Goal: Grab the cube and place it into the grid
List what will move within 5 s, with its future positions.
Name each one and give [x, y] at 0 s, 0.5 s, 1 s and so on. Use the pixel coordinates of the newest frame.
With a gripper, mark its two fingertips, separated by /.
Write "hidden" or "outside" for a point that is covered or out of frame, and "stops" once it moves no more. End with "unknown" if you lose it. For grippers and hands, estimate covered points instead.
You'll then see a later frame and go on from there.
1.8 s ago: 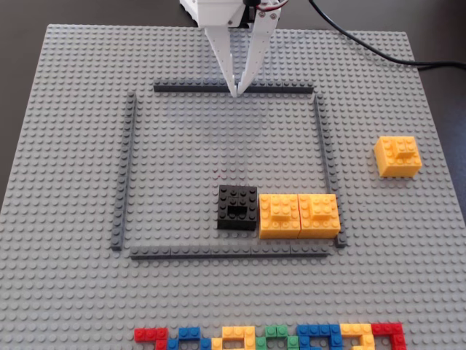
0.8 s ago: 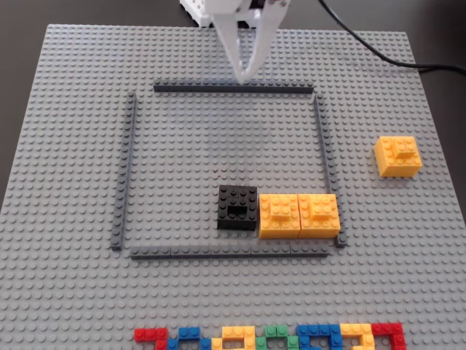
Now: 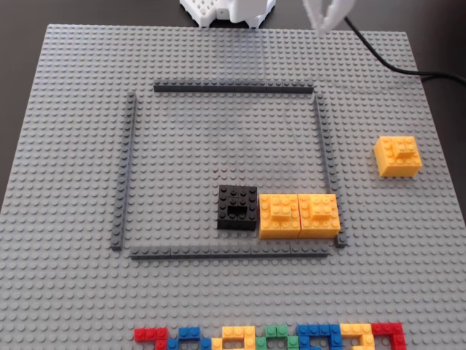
yellow brick cube: [398, 156] [398, 156] [398, 156] [398, 156] [398, 156] [398, 156] [398, 156] [399, 156] [400, 156] [398, 157] [399, 136]
white robot gripper: [320, 34]/[325, 31] [370, 58]/[377, 54] [398, 99]/[413, 96] [402, 131]/[436, 129] [391, 142]/[446, 144] [386, 146]/[437, 148] [391, 141]/[441, 143] [389, 146]/[430, 147] [390, 149]/[420, 149] [391, 151]/[417, 149] [392, 128]/[419, 126]

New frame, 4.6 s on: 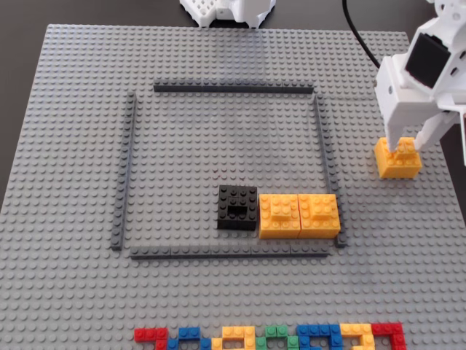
yellow brick cube: [398, 157] [400, 131] [383, 95] [316, 86] [221, 120] [200, 165] [186, 200] [190, 217] [198, 222] stops
white robot gripper: [392, 151]/[417, 149] [392, 122]/[420, 120] [370, 80]/[402, 77] [302, 69]/[336, 67] [206, 101]/[239, 104] [186, 148]/[217, 151] [173, 185]/[202, 187] [177, 202]/[205, 204] [185, 210]/[213, 212] [182, 212]/[216, 214] [178, 212]/[223, 216]

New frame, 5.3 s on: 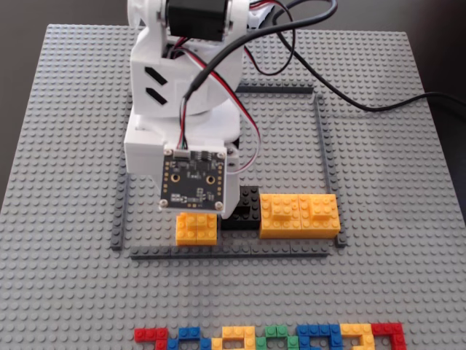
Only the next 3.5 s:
white robot gripper: [178, 212]/[225, 217] [174, 211]/[220, 216] outside outside outside outside [229, 90]/[234, 87] [233, 96]/[238, 93]

